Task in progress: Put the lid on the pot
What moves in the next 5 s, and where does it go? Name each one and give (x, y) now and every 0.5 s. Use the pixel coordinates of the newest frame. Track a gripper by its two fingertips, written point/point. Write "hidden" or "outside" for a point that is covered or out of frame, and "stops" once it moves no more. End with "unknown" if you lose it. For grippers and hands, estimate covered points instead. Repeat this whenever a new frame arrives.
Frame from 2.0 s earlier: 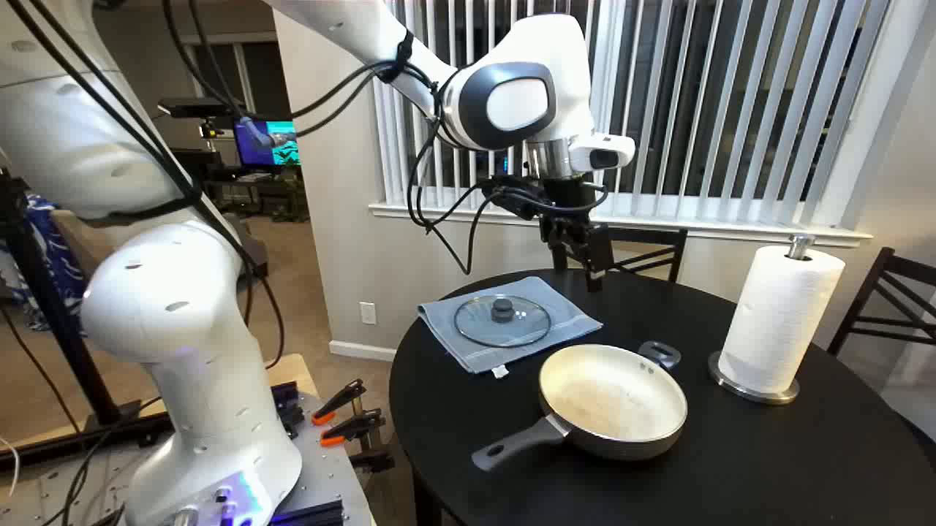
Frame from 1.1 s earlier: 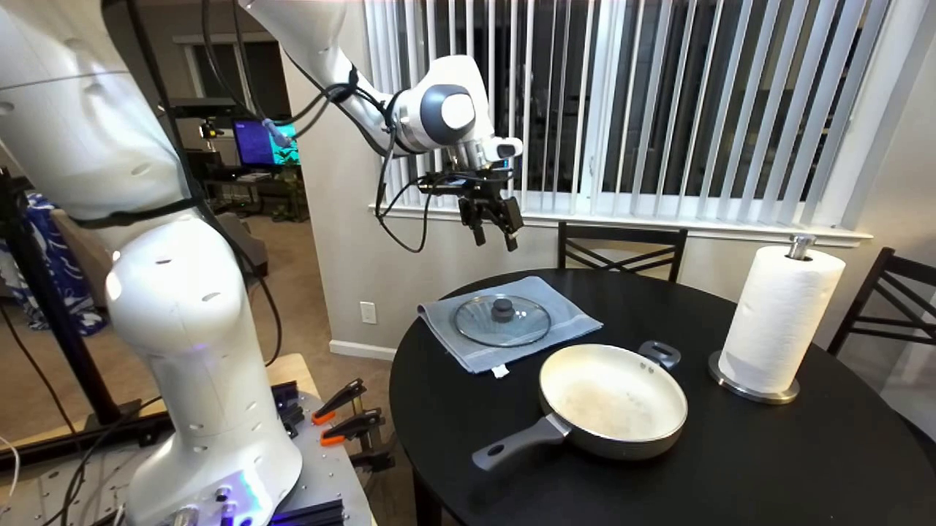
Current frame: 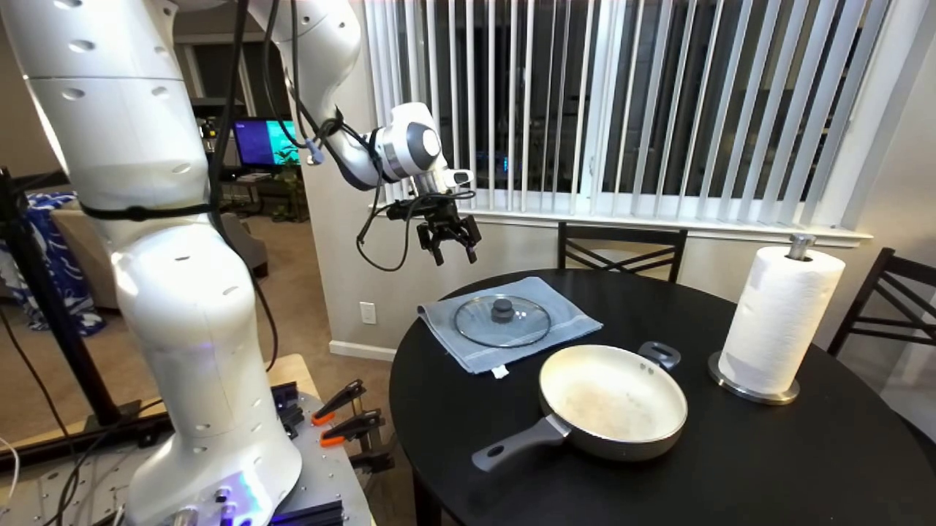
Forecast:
gripper: (473, 262)/(443, 264) (473, 262)/(443, 264) (473, 262)/(443, 264) (472, 256)/(442, 259) (472, 258)/(443, 259) (480, 278)/(453, 273) (495, 293)/(471, 284) (506, 303)/(487, 290) (507, 309)/(491, 295) (511, 312)/(498, 297) (508, 310)/(500, 301)

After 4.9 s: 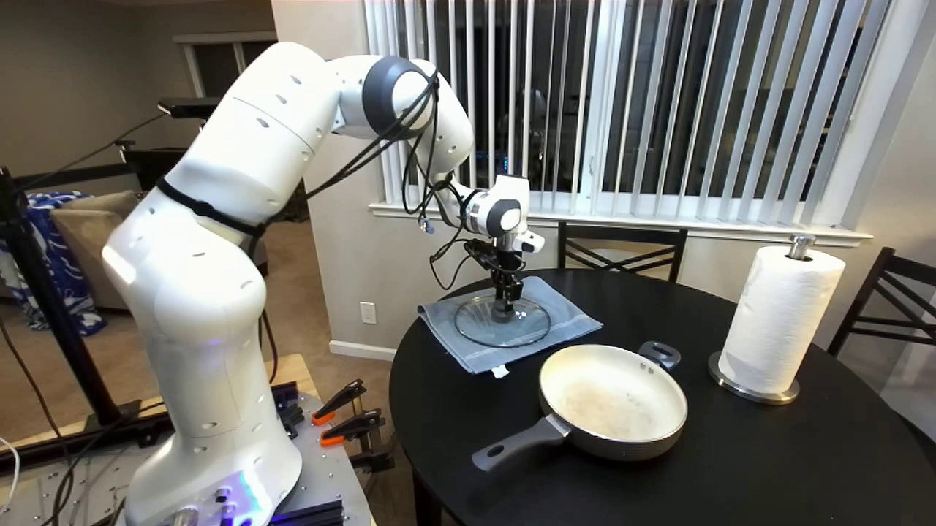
glass lid with black knob: (503, 320) (504, 319) (513, 301) (544, 285) (577, 299) (597, 335) (602, 364) (611, 383) (624, 381) (621, 382) (620, 387)
gripper: (509, 311)/(500, 301) (508, 310)/(500, 301) (519, 290)/(510, 282) (542, 264)/(533, 257) (583, 280)/(576, 269) (599, 322)/(595, 308) (601, 353)/(598, 337) (610, 371)/(610, 353) (630, 369)/(630, 351) (620, 364)/(619, 347) (620, 375)/(620, 358)

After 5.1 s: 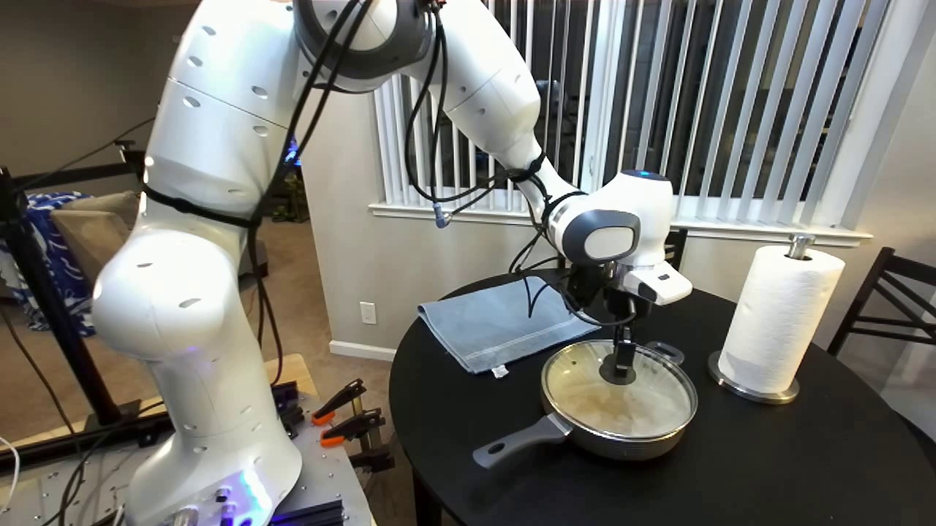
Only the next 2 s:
gripper: (620, 375)/(620, 357) (617, 373)/(614, 355) (605, 373)/(601, 352) (612, 345)/(604, 318) (612, 341)/(604, 316)

